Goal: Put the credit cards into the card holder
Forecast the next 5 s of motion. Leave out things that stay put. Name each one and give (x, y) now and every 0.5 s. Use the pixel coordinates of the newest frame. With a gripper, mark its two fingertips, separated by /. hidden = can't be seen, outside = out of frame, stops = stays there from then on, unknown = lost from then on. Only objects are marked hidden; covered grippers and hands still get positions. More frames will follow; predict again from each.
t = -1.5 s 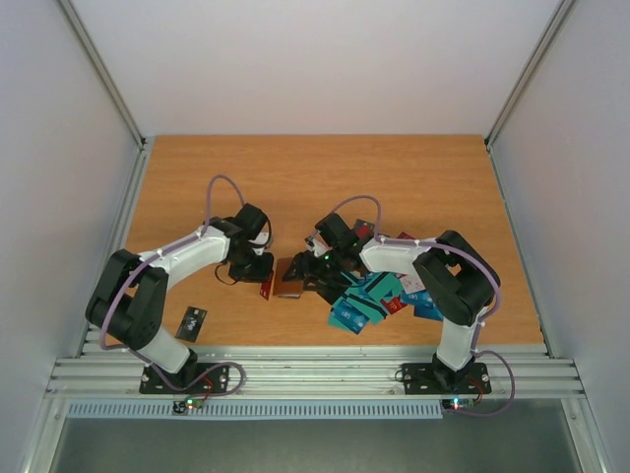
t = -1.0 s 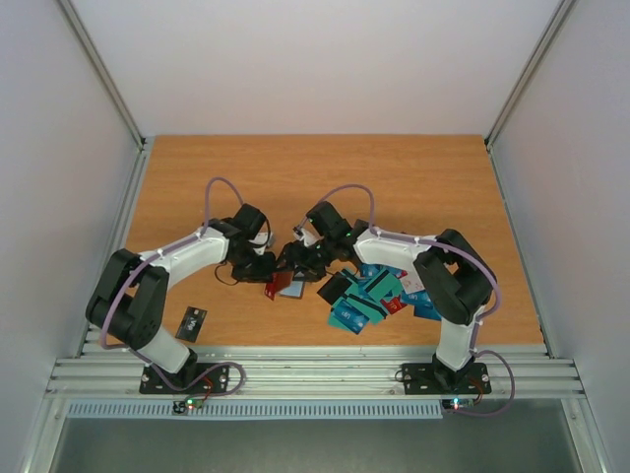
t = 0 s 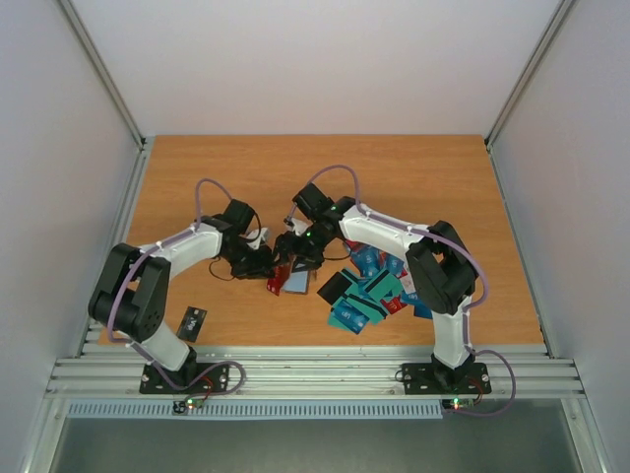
red credit card: (277, 280) (264, 279) (251, 279) (242, 281) (242, 271) (240, 259) (241, 254) (242, 253) (245, 248) (245, 239) (257, 238)
brown card holder with clear sleeves: (293, 275) (284, 275) (274, 276) (267, 259) (264, 249) (263, 248) (263, 246) (263, 245) (268, 246) stops
robot's left gripper: (276, 276)/(276, 276) (269, 277)/(269, 277) (254, 278)/(254, 278) (245, 282)/(245, 282) (242, 270)/(242, 270) (241, 255)/(241, 255) (243, 250)/(243, 250) (244, 249)/(244, 249) (247, 244)/(247, 244) (246, 237)/(246, 237) (258, 236)/(258, 236)
robot's right gripper: (272, 271)/(288, 268) (266, 267)/(278, 266) (251, 265)/(261, 267) (239, 246)/(248, 248) (238, 244)/(247, 247) (237, 240)/(246, 243) (244, 228)/(253, 232) (257, 222)/(267, 224) (255, 232)/(265, 234) (245, 229)/(255, 232) (244, 232)/(254, 236)

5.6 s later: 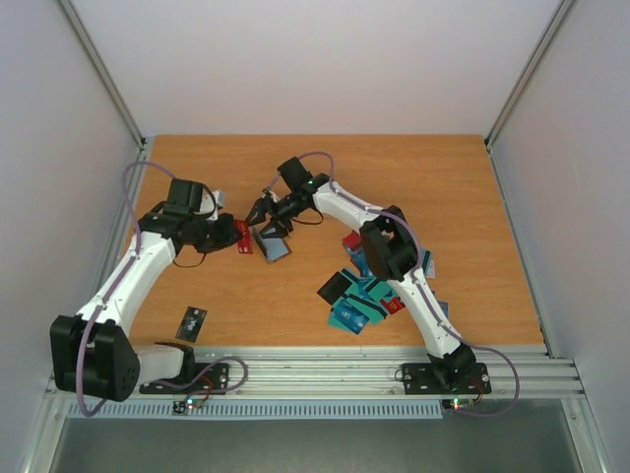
red credit card: (243, 236) (241, 245) (239, 253) (237, 262) (234, 262) (229, 263) (224, 264) (219, 265) stops
brown card holder with clear sleeves: (272, 243) (266, 246) (261, 248) (255, 250) (248, 251) (244, 254) (240, 256) (236, 259) (228, 262) stops
robot's left gripper: (243, 235)/(243, 235) (238, 241)/(238, 241) (243, 253)/(243, 253) (237, 260)/(237, 260) (234, 261)/(234, 261) (225, 242)/(225, 242) (224, 246)/(224, 246) (217, 257)/(217, 257) (217, 266)/(217, 266) stops
robot's right gripper: (245, 230)/(256, 235) (232, 236)/(243, 241) (230, 247)/(242, 252) (247, 248)/(255, 249) (248, 266)/(255, 267) (234, 284)/(241, 285) (234, 284)/(242, 285) (254, 248)/(267, 246) (257, 257)/(272, 254) (247, 256)/(257, 254) (242, 263)/(249, 262)

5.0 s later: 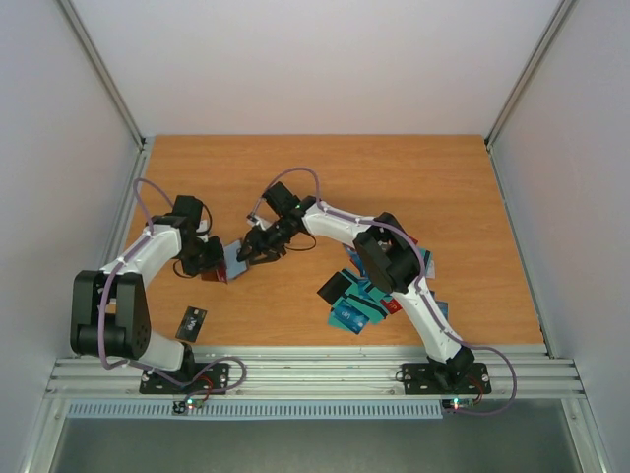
red credit card: (220, 269) (220, 268) (219, 263) (239, 259) (263, 256) (255, 268) (257, 273) (261, 275) (264, 277) (267, 275) (270, 273)
brown card holder with clear sleeves: (224, 262) (224, 262) (225, 260) (240, 269) (258, 279) (267, 278) (272, 277) stops
robot's left gripper: (222, 266)/(222, 266) (222, 266)/(222, 266) (220, 260)/(220, 260) (248, 239)/(248, 239) (264, 254)/(264, 254) (256, 268)/(256, 268) (258, 273)/(258, 273) (263, 273)/(263, 273) (266, 275)/(266, 275) (268, 274)/(268, 274) (271, 271)/(271, 271)
robot's right gripper: (241, 262)/(248, 261) (238, 260)/(242, 260) (244, 263)/(244, 263) (264, 269)/(264, 269) (281, 282)/(281, 282) (289, 282)/(289, 282) (294, 282)/(294, 282) stops

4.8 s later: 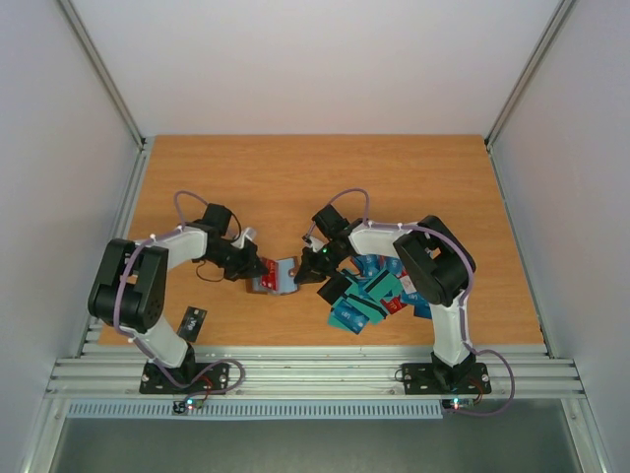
robot's right gripper: (296, 282)/(297, 282) (296, 282)/(297, 282) (300, 276)/(310, 276) (302, 274)/(305, 274) (301, 281)/(302, 281) (298, 280)/(299, 280) stops

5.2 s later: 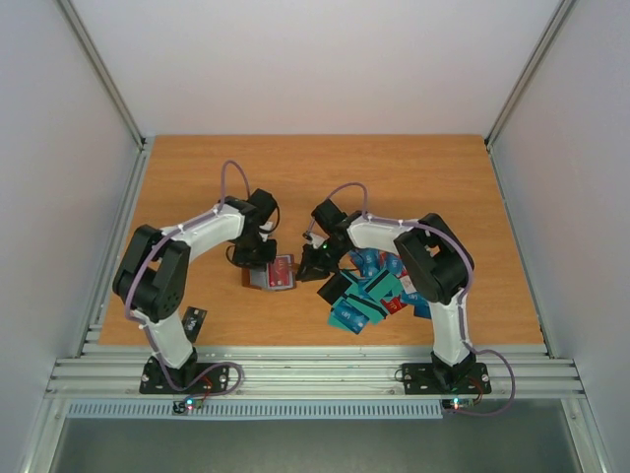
red credit card: (280, 271) (280, 271) (280, 272) (279, 273) (279, 273) (278, 273) (276, 273) (273, 273) (264, 273) stops
robot's left gripper: (267, 270)/(267, 270) (274, 270)/(274, 270) (271, 277)/(271, 277) (272, 278)/(272, 278) (272, 278)/(272, 278) (273, 278)/(273, 278) (271, 277)/(271, 277) (262, 263)/(262, 263) (243, 260)/(243, 260) (240, 266)/(240, 266) (257, 263)/(257, 263)
robot's right gripper: (297, 280)/(300, 280) (290, 274)/(297, 273) (286, 275)/(294, 276) (283, 273)/(292, 274) (280, 276)/(289, 276) (277, 277)/(286, 276) (273, 276)/(282, 275) (267, 273)/(276, 272) (256, 275)/(265, 272) (245, 274)/(254, 272) (251, 274)/(261, 271)

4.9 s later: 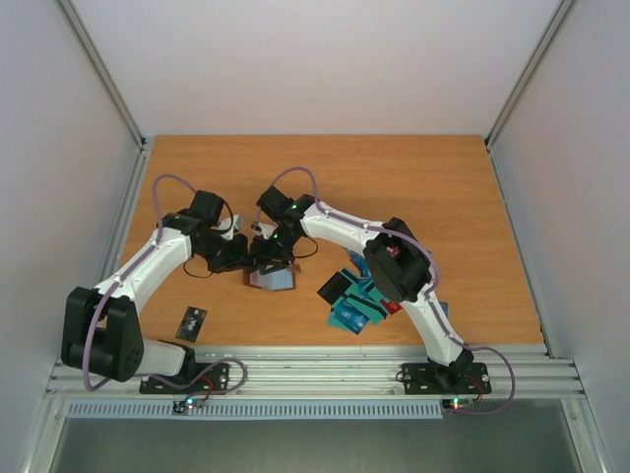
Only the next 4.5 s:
robot's left gripper: (255, 263)/(255, 263) (263, 262)/(263, 262) (254, 260)/(254, 260) (254, 250)/(254, 250) (286, 261)/(286, 261) (325, 302)/(326, 303) (334, 306)/(341, 308) (329, 309)/(341, 312) (341, 304)/(352, 308) (344, 308)/(353, 311)
robot's right gripper: (249, 275)/(259, 272) (259, 273)/(269, 270) (267, 275)/(277, 271) (297, 267)/(308, 262) (345, 297)/(359, 294) (359, 314)/(376, 315) (358, 316)/(373, 317) (357, 313)/(371, 314) (355, 314)/(370, 314) (352, 314)/(364, 315)

